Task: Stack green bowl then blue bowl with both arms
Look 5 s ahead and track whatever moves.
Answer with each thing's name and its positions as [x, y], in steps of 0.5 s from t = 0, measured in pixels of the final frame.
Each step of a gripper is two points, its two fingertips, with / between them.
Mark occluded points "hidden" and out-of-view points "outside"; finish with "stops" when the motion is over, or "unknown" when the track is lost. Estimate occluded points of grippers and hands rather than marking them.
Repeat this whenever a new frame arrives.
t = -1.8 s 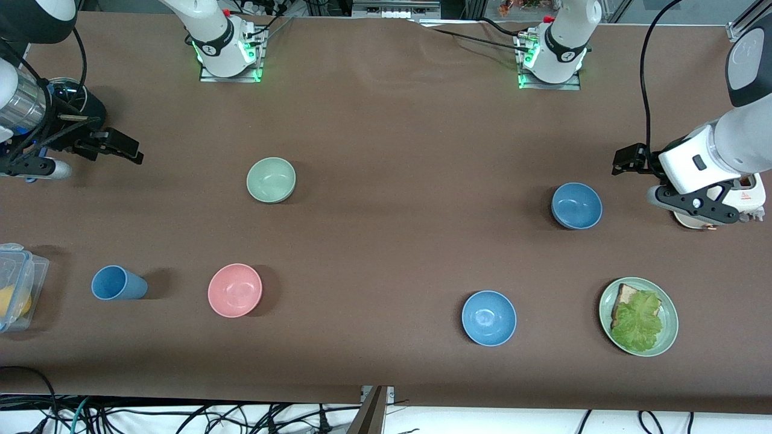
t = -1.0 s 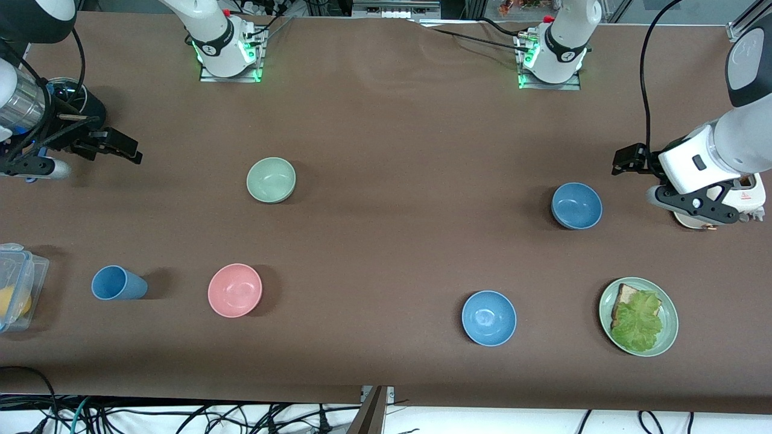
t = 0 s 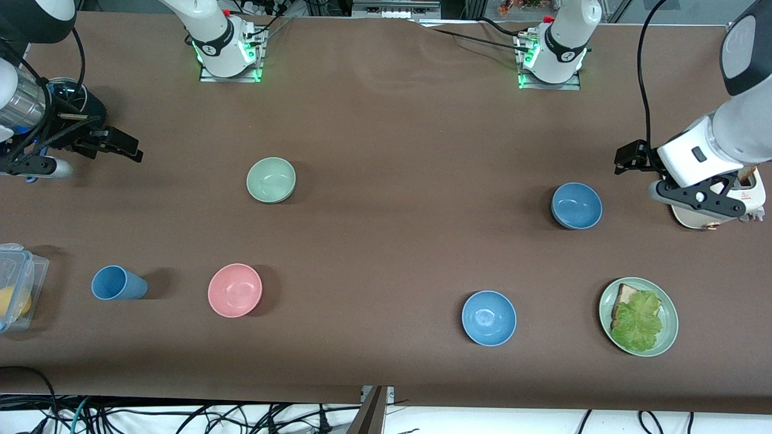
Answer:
green bowl: [271, 180] [271, 180] [271, 180] [271, 180] [271, 180] [271, 180] [271, 180] [271, 180] [271, 180] [277, 180] [311, 186]
robot's left gripper: [619, 170]/[665, 184] [622, 164]/[671, 173] [622, 165]/[670, 173] [628, 166]/[675, 172] stops
robot's right gripper: [97, 155]/[139, 158] [98, 156]/[140, 157] [98, 157]/[140, 156] [99, 157]/[141, 155] [99, 157]/[141, 155] [112, 164]/[152, 162] [183, 184]/[218, 183] [221, 184]/[253, 184] [236, 179]/[265, 178] [249, 181]/[259, 181] [289, 189]/[291, 189]

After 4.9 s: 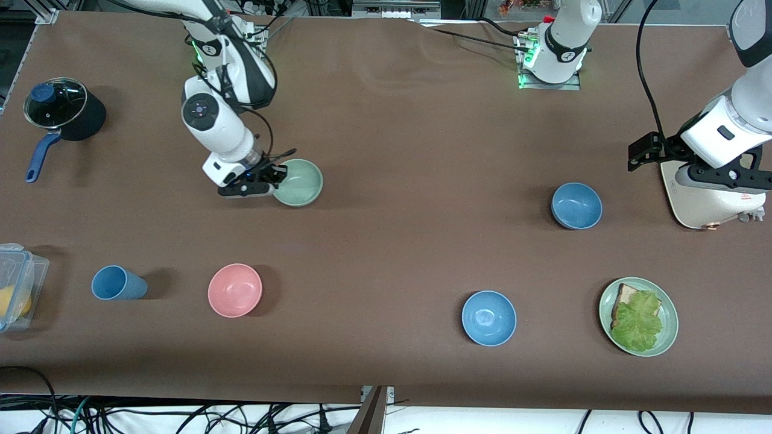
green bowl: [297, 182] [350, 198] [404, 213] [415, 217] stops
blue bowl: [577, 206] [577, 206] [577, 206] [577, 206] [577, 206] [577, 206] [577, 206] [575, 206] [573, 205] [568, 204] [520, 209]
robot's left gripper: [631, 167]/[677, 172] [630, 167]/[677, 173] [630, 167]/[677, 173] [630, 167]/[677, 173] [635, 169]/[681, 174] [635, 194]/[675, 198] [591, 200]/[624, 204] [586, 205]/[608, 208] [592, 206]/[594, 206] [595, 207]/[596, 207] [549, 209]/[551, 210]
robot's right gripper: [274, 187]/[275, 186] [364, 202]/[366, 202] [394, 214]/[396, 214] [355, 225]/[379, 233] [230, 229]/[267, 237] [98, 152]/[139, 159] [82, 141]/[126, 145] [80, 139]/[123, 144] [74, 142]/[118, 148] [79, 139]/[122, 146] [73, 140]/[115, 148]

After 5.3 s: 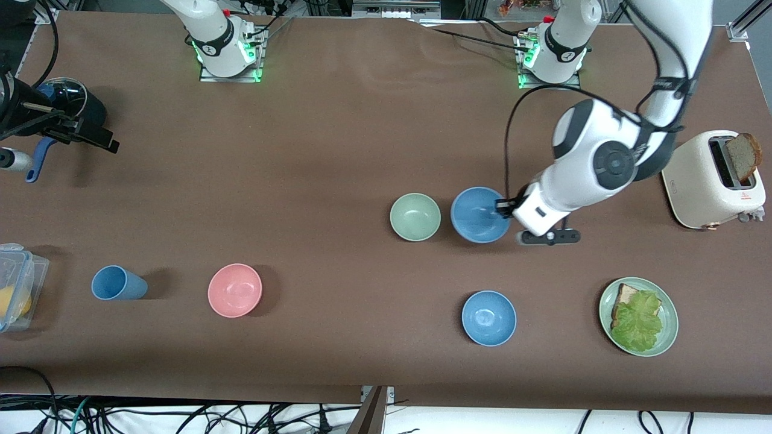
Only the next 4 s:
blue bowl: [480, 215] [426, 218] [414, 212] stops
robot's left gripper: [503, 214]/[505, 214] [444, 215]/[446, 215] [438, 211]/[439, 211] [434, 208]/[440, 208] [440, 211]/[469, 205] [501, 218]/[538, 216] [587, 182]/[631, 187] [622, 160]/[669, 164] [620, 153]/[666, 156]

